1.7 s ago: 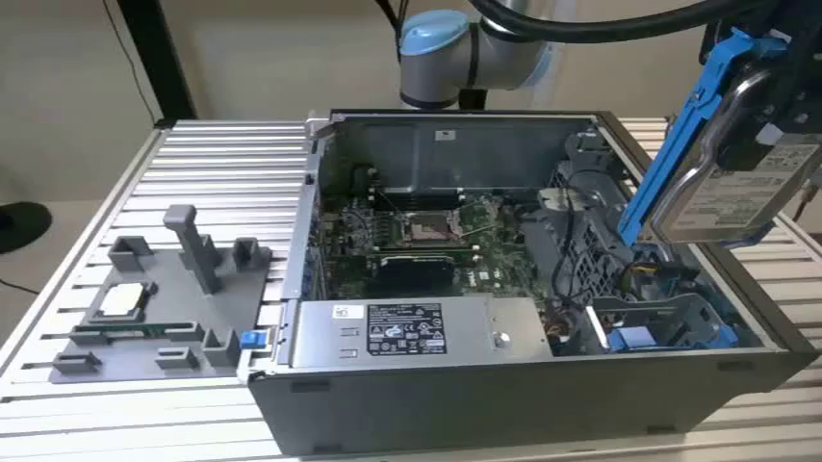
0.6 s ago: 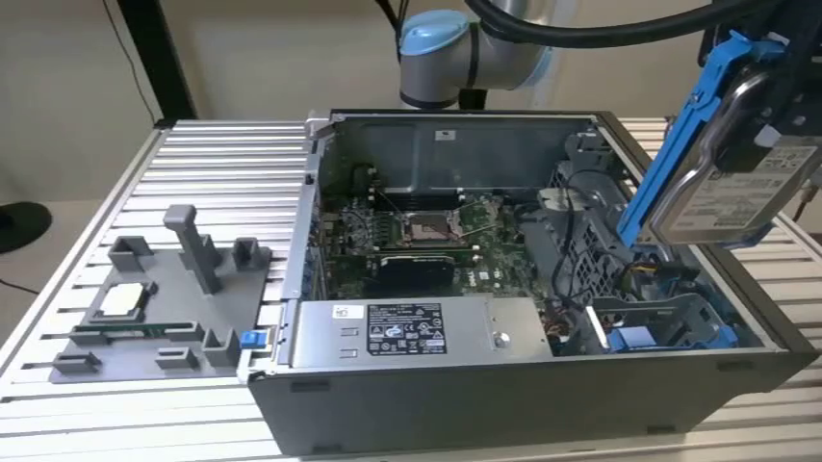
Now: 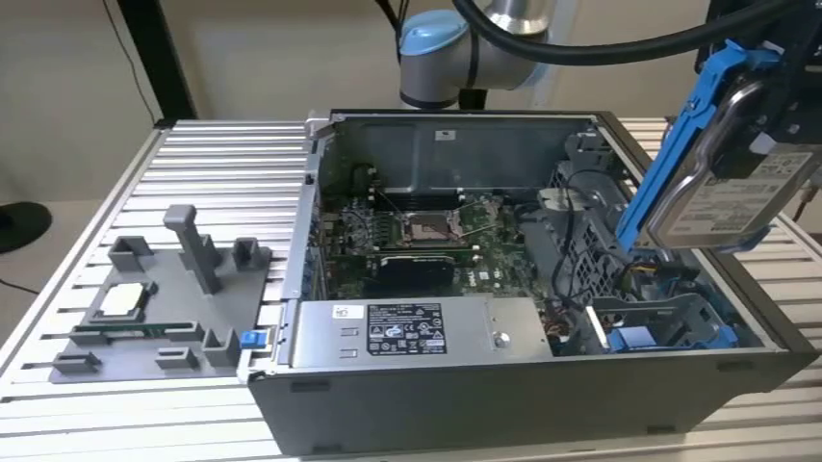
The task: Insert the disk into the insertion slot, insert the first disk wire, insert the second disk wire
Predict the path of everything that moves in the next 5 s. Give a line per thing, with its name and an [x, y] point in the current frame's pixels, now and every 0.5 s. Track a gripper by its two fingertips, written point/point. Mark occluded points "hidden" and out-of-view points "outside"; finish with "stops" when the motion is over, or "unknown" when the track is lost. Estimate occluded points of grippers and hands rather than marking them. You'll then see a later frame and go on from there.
hard disk in blue caddy: [732, 160] [729, 165] [727, 169] [726, 173] [723, 178] [720, 184] [717, 189] [714, 194] [713, 196] stops
gripper: [716, 161]/[716, 161] [714, 166]/[714, 166] [712, 169]/[712, 169] [710, 172]/[710, 172] [708, 174]/[708, 174] [707, 177]/[707, 177] [704, 185]/[704, 185] [700, 192]/[700, 192] [697, 198]/[697, 198] stops

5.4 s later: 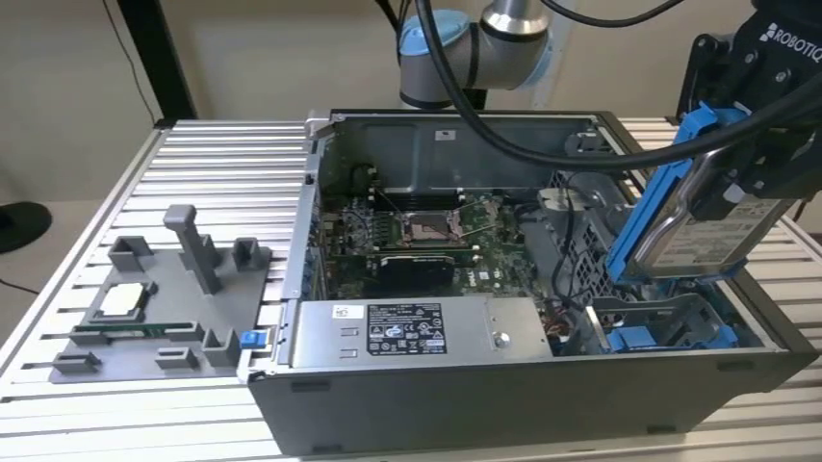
hard disk in blue caddy: [709, 204] [709, 208] [709, 213] [710, 222] [708, 228] [706, 232] [704, 235] [703, 237] [700, 241] [697, 245] [694, 249]
gripper: [696, 202]/[696, 202] [695, 204]/[695, 204] [697, 211]/[697, 211] [699, 220]/[699, 220] [697, 225]/[697, 225] [694, 229]/[694, 229] [692, 233]/[692, 233] [691, 233]/[691, 233] [691, 234]/[691, 234] [689, 236]/[689, 236] [686, 241]/[686, 241]

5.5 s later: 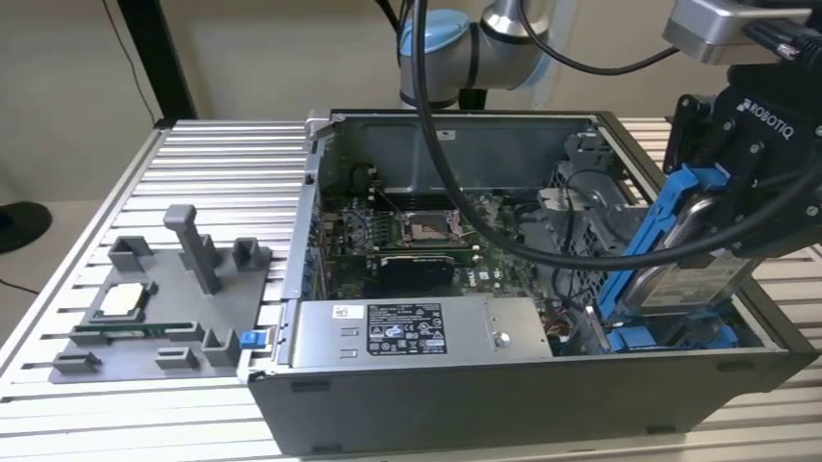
hard disk in blue caddy: [691, 253] [686, 259] [682, 266] [677, 272] [667, 288] [657, 303] [646, 319] [638, 331] stops
gripper: [682, 247]/[682, 247] [678, 253]/[678, 253] [675, 259]/[675, 259] [669, 266]/[669, 266] [665, 272]/[665, 272] [664, 273]/[664, 273] [646, 227]/[704, 306] stops

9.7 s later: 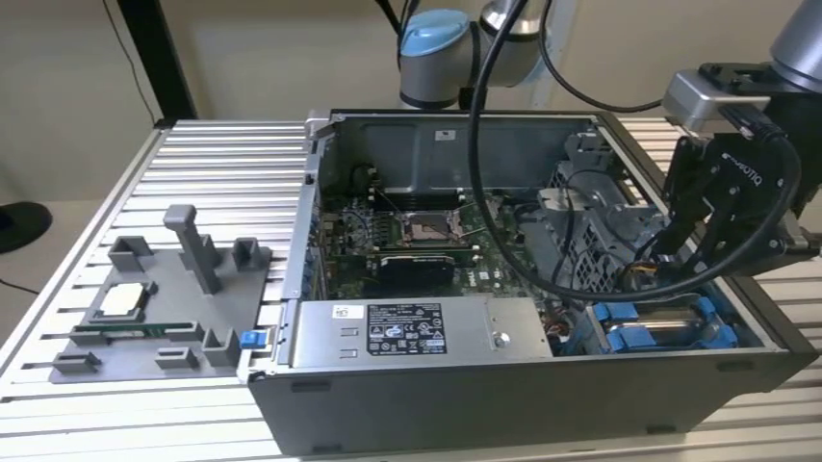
gripper: [659, 223]/[708, 293] [658, 222]/[706, 292] [657, 222]/[705, 291] [672, 263]/[672, 263] [672, 263]/[672, 263] [671, 263]/[671, 263] [676, 269]/[676, 269] [685, 281]/[685, 281] stops

